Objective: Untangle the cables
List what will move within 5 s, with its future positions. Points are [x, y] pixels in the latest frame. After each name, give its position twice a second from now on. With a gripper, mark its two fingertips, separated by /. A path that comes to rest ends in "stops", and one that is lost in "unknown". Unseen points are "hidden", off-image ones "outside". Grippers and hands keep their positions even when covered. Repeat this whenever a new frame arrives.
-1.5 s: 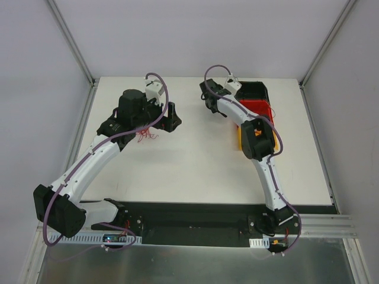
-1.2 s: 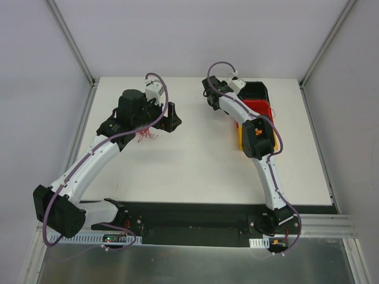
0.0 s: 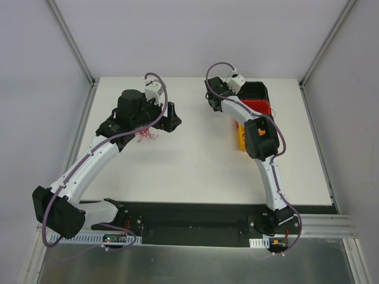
thin black wire: hidden [239, 86] [238, 89] [239, 89] [241, 87] [241, 86] [241, 87] [241, 89] [242, 90] [245, 90] [248, 91]
robot's right gripper: [232, 97]/[232, 97] [250, 88]/[250, 88] [268, 94]/[268, 94] [254, 83]/[254, 83] [247, 93]/[247, 93] [247, 92]/[251, 95] [246, 82]/[260, 88] [225, 81]/[242, 80] [237, 87]/[238, 87] [253, 92]/[253, 92] [245, 87]/[248, 88]

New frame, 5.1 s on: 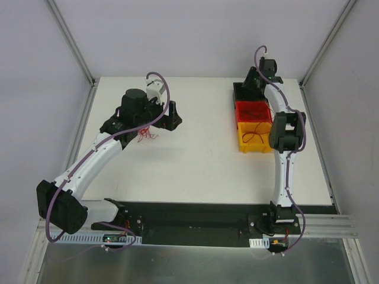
thin red wire: [139, 130] [139, 130] [139, 130] [149, 133] [174, 142] [187, 148] [188, 147] [190, 147] [189, 146] [188, 117] [191, 118]
thin red wire: [142, 131] [142, 131] [142, 131] [152, 135] [177, 145] [190, 151] [191, 151] [193, 151] [193, 151] [190, 124] [192, 139]
thin red wire: [143, 132] [143, 132] [143, 132] [153, 136] [177, 146] [190, 152] [191, 152] [193, 152] [193, 152] [190, 126] [192, 141]
robot's left gripper: [164, 113]/[182, 120] [157, 111]/[176, 116] [129, 114]/[145, 109] [141, 128]/[145, 125] [188, 143]/[188, 143] [185, 143]/[191, 139] [175, 128]/[181, 125] [174, 140]/[184, 138] [175, 139]/[176, 139] [163, 110]/[165, 110] [160, 111]/[175, 117]
robot's right gripper: [243, 86]/[250, 89] [245, 74]/[260, 78] [225, 102]/[242, 104] [196, 122]/[211, 121] [199, 138]/[210, 137] [195, 142]/[202, 142] [195, 142]/[195, 142] [197, 139]/[197, 139] [199, 139]/[199, 139] [207, 109]/[207, 109] [202, 98]/[202, 98]

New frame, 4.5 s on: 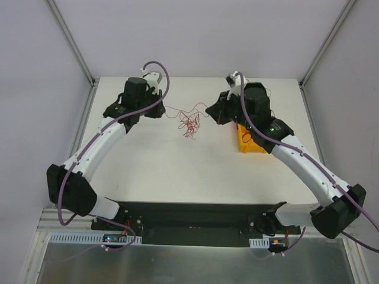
thin red wire: [188, 117] [191, 118] [192, 114] [194, 91] [216, 69] [252, 92] [264, 102] [273, 100] [276, 93] [276, 89] [270, 99]
thin red wire: [190, 124] [192, 139] [190, 147] [182, 144] [174, 147] [171, 148] stops
thin red wire: [190, 125] [192, 141] [190, 149] [182, 146] [174, 150] [171, 150] stops
robot's left gripper: [163, 110]/[165, 110] [160, 110]/[175, 117] [170, 138]/[183, 142] [187, 129]/[197, 130] [171, 146]/[178, 145] [168, 131]/[181, 129] [162, 95]/[177, 99] [160, 112]/[175, 117] stops
robot's right gripper: [207, 110]/[207, 110] [202, 98]/[202, 98] [199, 85]/[199, 85] [195, 80]/[195, 80] [256, 36]/[256, 36] [262, 78]/[262, 78] [279, 76]/[279, 76] [293, 67]/[293, 67] [293, 65]/[293, 65] [299, 51]/[299, 51] [286, 78]/[286, 78]

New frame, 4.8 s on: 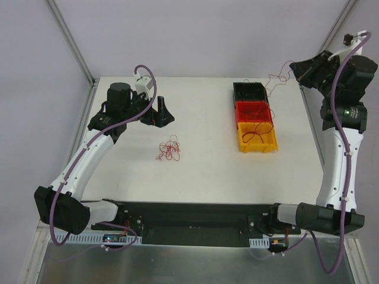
thin red wire: [272, 91] [264, 116] [260, 124] [256, 132] [254, 135] stops
robot's left gripper: [158, 112]/[174, 118] [159, 112]/[174, 118] [159, 112]/[175, 118] [161, 113]/[176, 119] [161, 113]/[176, 119] [161, 113]/[176, 119] [161, 113]/[176, 119] [153, 111]/[171, 115] [151, 111]/[170, 114] [153, 113]/[171, 116] [153, 114]/[171, 116]
robot's right gripper: [292, 64]/[292, 64] [273, 101]/[273, 101] [257, 118]/[257, 118] [261, 129]/[261, 129] [258, 129]/[258, 129] [259, 126]/[259, 126] [253, 131]/[254, 131] [252, 119]/[265, 122] [264, 124]/[278, 131] [266, 133]/[266, 133] [245, 137]/[245, 137]

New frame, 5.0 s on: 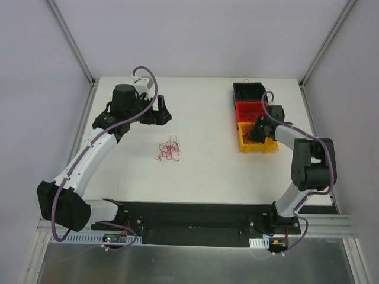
thin red wire: [169, 148] [169, 148] [169, 148] [169, 148] [168, 150] [167, 150] [170, 129] [188, 117] [248, 125] [257, 130] [261, 132]
thin red wire: [170, 151] [170, 151] [170, 151] [170, 151] [169, 153] [169, 156] [176, 159] [181, 160] stops
robot's left gripper: [153, 114]/[171, 117] [154, 115]/[172, 117] [151, 132]/[166, 129] [157, 151]/[166, 148] [157, 151]/[165, 148] [158, 149]/[167, 147] [162, 148]/[174, 145] [174, 144]/[183, 139] [169, 142]/[180, 140] [172, 140]/[181, 139] [172, 141]/[181, 140]
robot's right gripper: [246, 137]/[246, 137] [252, 129]/[259, 132] [230, 127]/[243, 128] [182, 139]/[189, 139] [170, 134]/[173, 134] [174, 142]/[178, 141] [175, 126]/[175, 126] [175, 86]/[175, 86] [245, 106]/[245, 106] [262, 117]/[262, 117] [274, 122]/[274, 122]

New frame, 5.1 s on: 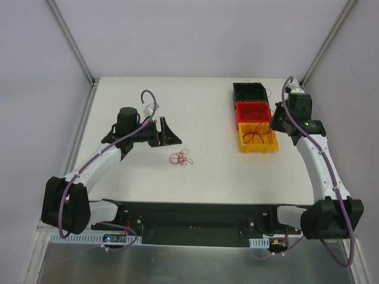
thin red wire: [181, 158] [181, 158] [181, 158] [182, 158] [180, 155] [179, 147] [162, 139] [167, 139] [169, 144] [173, 148] [237, 124]
robot's left gripper: [172, 142]/[181, 140] [170, 144]/[180, 142] [166, 150]/[176, 147] [168, 160]/[178, 158] [173, 155]/[173, 155] [172, 149]/[172, 149] [156, 130]/[157, 130] [157, 134]/[158, 134] [164, 135]/[165, 136] [167, 134]/[171, 134] [153, 130]/[167, 134]
robot's right gripper: [271, 123]/[271, 123] [262, 130]/[264, 131] [259, 122]/[275, 124] [203, 139]/[214, 137] [182, 156]/[189, 153] [186, 152]/[186, 152] [200, 146]/[200, 146] [185, 152]/[194, 146] [169, 151]/[177, 142] [169, 140]/[169, 140] [232, 112]/[232, 112]

